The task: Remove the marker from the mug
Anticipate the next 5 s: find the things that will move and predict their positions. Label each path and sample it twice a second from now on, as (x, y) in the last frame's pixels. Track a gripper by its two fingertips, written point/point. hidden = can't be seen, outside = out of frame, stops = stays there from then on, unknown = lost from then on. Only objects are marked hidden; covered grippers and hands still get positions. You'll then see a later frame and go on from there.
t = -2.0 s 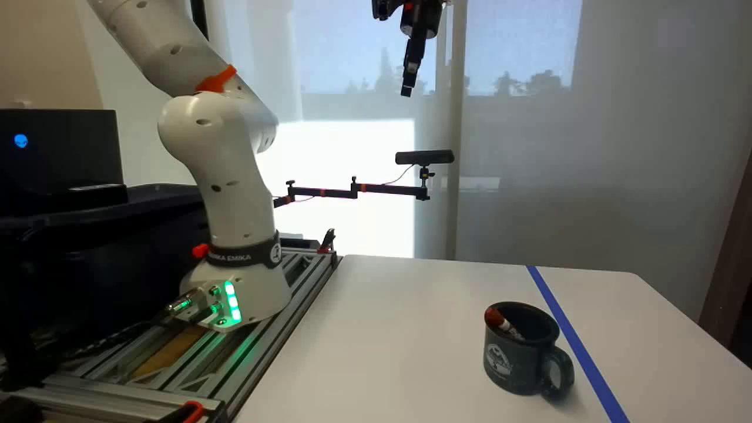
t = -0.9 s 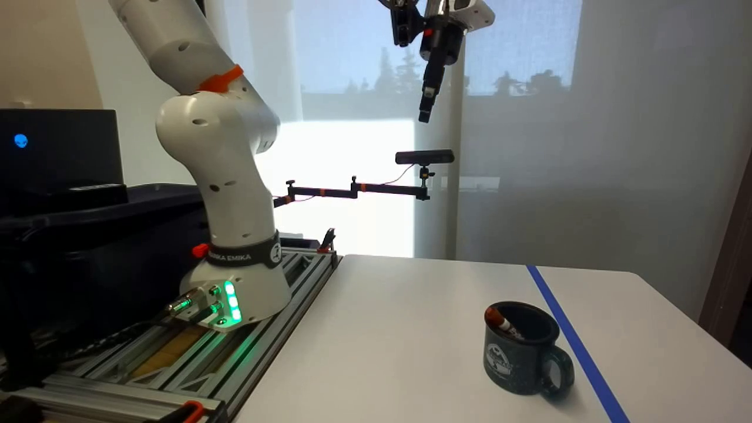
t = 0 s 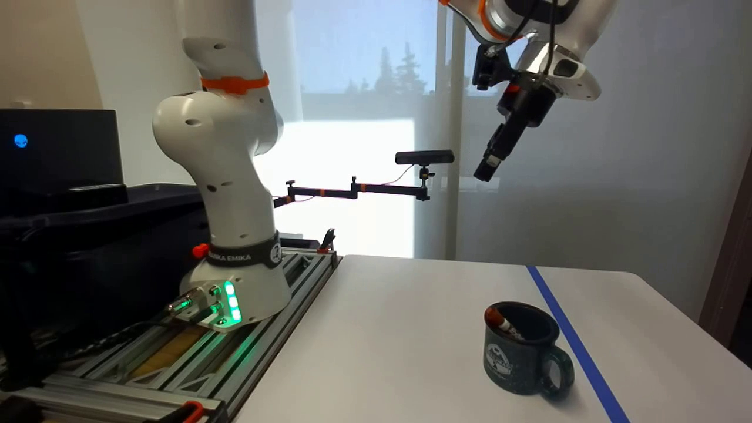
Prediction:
red-brown Expo marker: (515, 336) (515, 336) (515, 336) (515, 336) (515, 336) (515, 336) (515, 336) (515, 336) (515, 336) (515, 336) (512, 319)
gripper: (484, 180)/(480, 180) (520, 204)/(515, 201) (533, 220)/(527, 217) (536, 241)/(527, 232) (561, 270)/(542, 249) (562, 294)/(543, 267) (548, 308)/(530, 279) (528, 319)/(519, 300) (517, 327)/(511, 312) (510, 333)/(505, 319) (504, 336)/(501, 328)

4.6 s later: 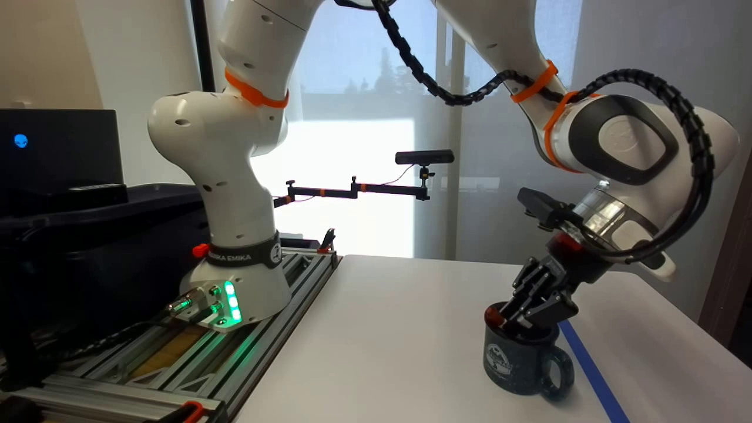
red-brown Expo marker: (515, 336) (512, 315) (509, 294) (504, 275) (473, 278) (457, 295) (448, 328) (441, 344) (440, 352) (439, 360) (438, 368)
gripper: (509, 334)/(504, 320) (504, 336)/(501, 329) (505, 307)/(502, 300) (494, 271)/(490, 265) (463, 276)/(459, 271) (449, 297)/(444, 291) (439, 332)/(434, 325) (431, 351)/(426, 343) (432, 367)/(422, 353) (442, 342)/(415, 316) (447, 297)/(432, 275)

